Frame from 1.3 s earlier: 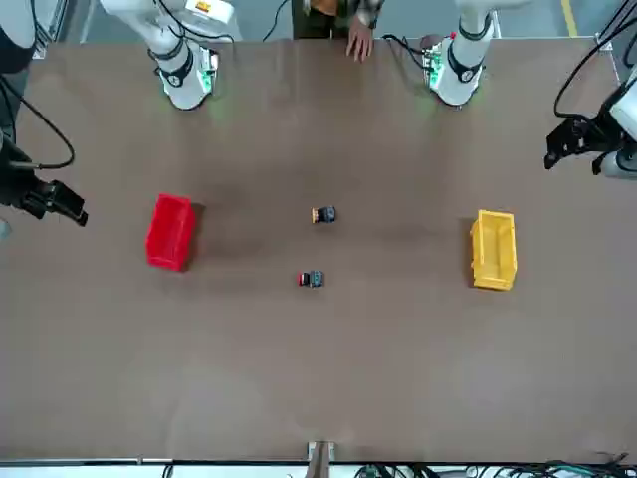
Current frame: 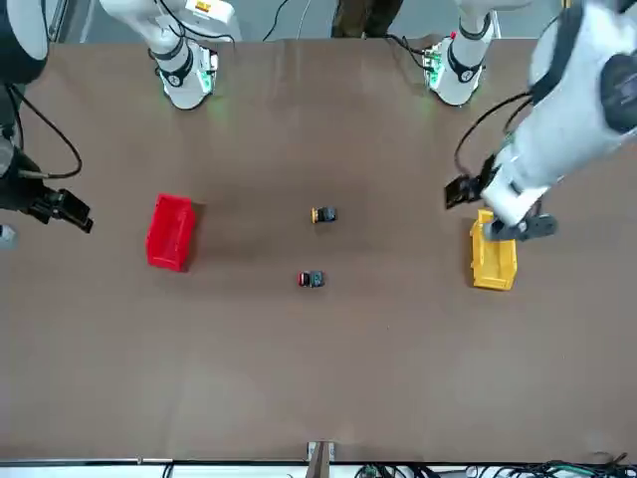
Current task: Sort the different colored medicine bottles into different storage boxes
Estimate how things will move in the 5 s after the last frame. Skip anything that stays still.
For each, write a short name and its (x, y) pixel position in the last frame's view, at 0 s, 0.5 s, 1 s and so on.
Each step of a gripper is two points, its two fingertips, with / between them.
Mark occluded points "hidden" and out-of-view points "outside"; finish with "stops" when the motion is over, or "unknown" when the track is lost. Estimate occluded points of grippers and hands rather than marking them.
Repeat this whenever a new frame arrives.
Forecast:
dark bottle with yellow cap: (323, 215) (323, 215) (323, 215) (323, 215) (323, 215) (323, 215) (325, 216) (333, 219) (341, 222) (421, 227) (489, 233)
left gripper: (93, 223)/(88, 232) (105, 239)/(99, 248) (147, 264)/(141, 273) (168, 277)/(161, 286) (189, 290)/(181, 299) (196, 297)/(186, 306) (197, 297)/(187, 307) (210, 293)/(201, 303) (224, 290)/(215, 299) (258, 294)/(248, 303) (294, 296)/(286, 301)
right gripper: (446, 194)/(448, 207) (365, 215)/(370, 225) (321, 218)/(328, 230) (323, 216)/(328, 228) (324, 213)/(327, 226) (324, 211)/(327, 227) (326, 212)/(329, 227) (336, 215)/(340, 233) (345, 218)/(351, 239) (426, 223)/(432, 247) (492, 228)/(497, 249)

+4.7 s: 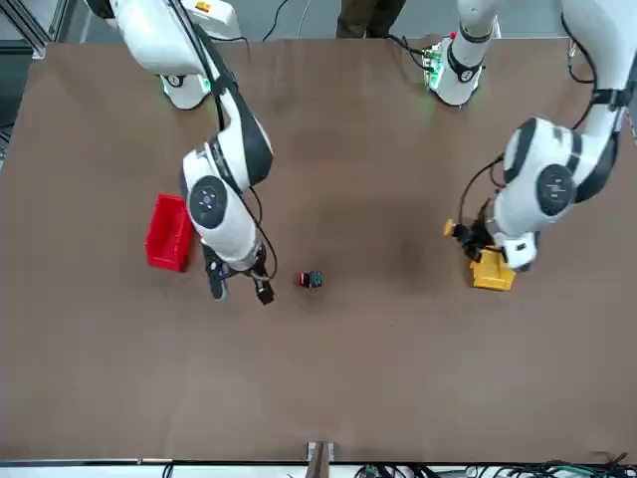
dark bottle with yellow cap: (457, 230) (511, 235) (499, 239) (494, 253) stops
dark bottle with red cap: (311, 279) (311, 279) (311, 281) (311, 281) (312, 282) (256, 266) (206, 248) (176, 221) (161, 211) (166, 226) (171, 238)
left gripper: (273, 297)/(264, 304) (309, 296)/(302, 300) (317, 293)/(309, 298) (317, 294)/(309, 300) (316, 293)/(308, 298) (261, 278)/(253, 286) (212, 260)/(204, 269) (181, 228)/(175, 237) (161, 212)/(156, 221) (155, 222)/(151, 232) (150, 230)/(146, 240)
right gripper: (462, 226)/(468, 249) (512, 230)/(517, 249) (504, 234)/(506, 250) (517, 261)/(524, 273) (532, 254)/(541, 266) (553, 217)/(559, 229) (568, 183)/(572, 195) (563, 164)/(566, 176) (559, 152)/(561, 164) (556, 151)/(557, 163) (553, 150)/(554, 162)

